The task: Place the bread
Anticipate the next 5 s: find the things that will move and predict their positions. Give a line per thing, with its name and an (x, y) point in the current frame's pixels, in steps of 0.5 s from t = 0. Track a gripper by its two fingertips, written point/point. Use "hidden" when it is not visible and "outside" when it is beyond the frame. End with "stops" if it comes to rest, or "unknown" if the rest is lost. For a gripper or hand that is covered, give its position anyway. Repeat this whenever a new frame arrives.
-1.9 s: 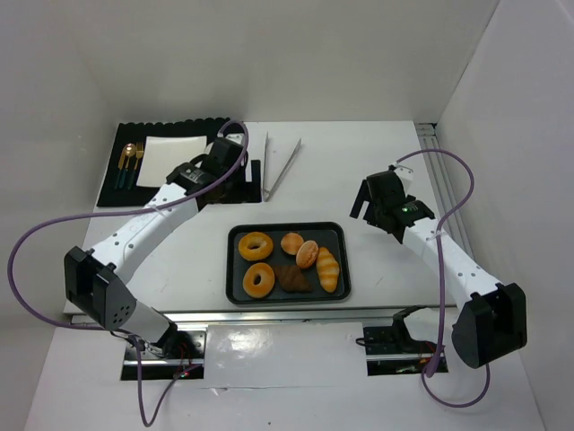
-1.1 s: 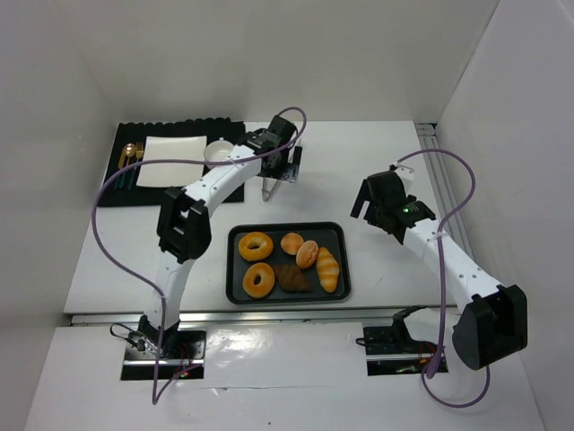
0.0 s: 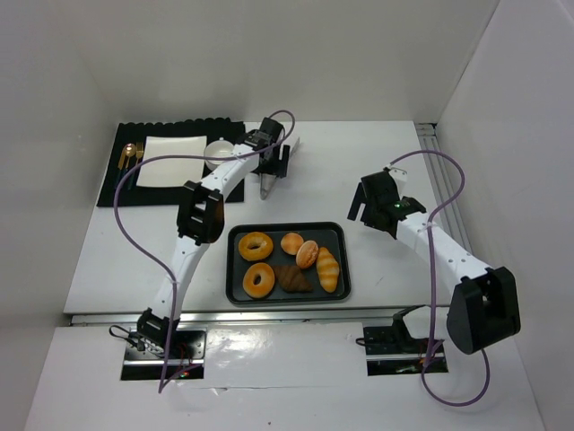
metal tongs: (274, 167) (268, 171) (243, 205) (220, 237) (219, 256) (222, 251) (213, 226) (162, 163) (166, 158) (169, 146) (246, 214)
golden bagel: (256, 246) (256, 246) (256, 246) (256, 246) (256, 246) (255, 238) (244, 207) (175, 150) stops
robot's left gripper: (260, 174)/(281, 176) (268, 168)/(272, 168) (234, 198)/(241, 198) (212, 241)/(225, 240) (209, 266)/(224, 262) (217, 262)/(230, 259) (209, 230)/(216, 228) (162, 171)/(167, 168) (157, 168)/(169, 160) (163, 144)/(175, 138) (251, 227)/(263, 229)

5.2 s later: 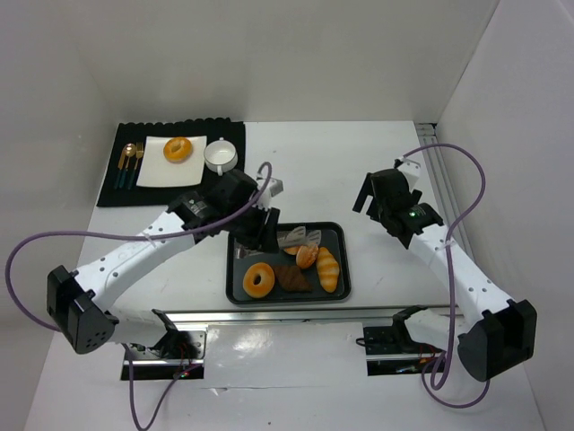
metal tongs: (280, 243) (282, 254) (284, 254) (285, 243) (203, 181) (144, 166) (144, 169) (190, 174) (264, 228) (291, 268) (299, 276)
oval sesame bun: (307, 254) (308, 254) (310, 248) (312, 238) (219, 168) (154, 155) (158, 165) hidden (161, 171) stops
robot's left gripper: (265, 244)/(278, 249) (270, 256)/(284, 265) (270, 253)/(285, 263) (276, 247)/(283, 252) (182, 179)/(191, 176) (144, 179)/(150, 174) (142, 180)/(153, 168) (158, 160)/(171, 153) (255, 243)/(269, 247) (278, 274)/(293, 279) (283, 278)/(300, 282)

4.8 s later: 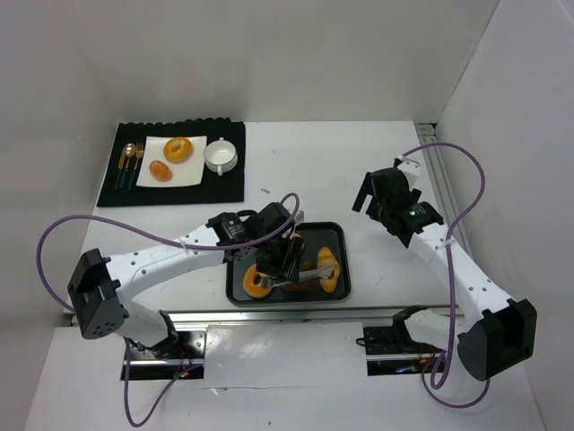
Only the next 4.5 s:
metal tongs: (298, 277) (302, 274) (281, 245) (203, 200) (156, 175) (165, 172) (167, 162) (227, 147) (267, 170) (283, 169)
long striped bread roll: (327, 269) (329, 268) (315, 246) (230, 194) (178, 166) (186, 165) stops
robot's left gripper: (281, 277)/(298, 281) (289, 278)/(301, 280) (276, 251)/(285, 252) (202, 200)/(211, 197) (154, 181)/(161, 176) (160, 178)/(170, 171) (157, 171)/(172, 162) (207, 150)/(222, 147) (255, 175)/(269, 174) (264, 168)/(287, 170)

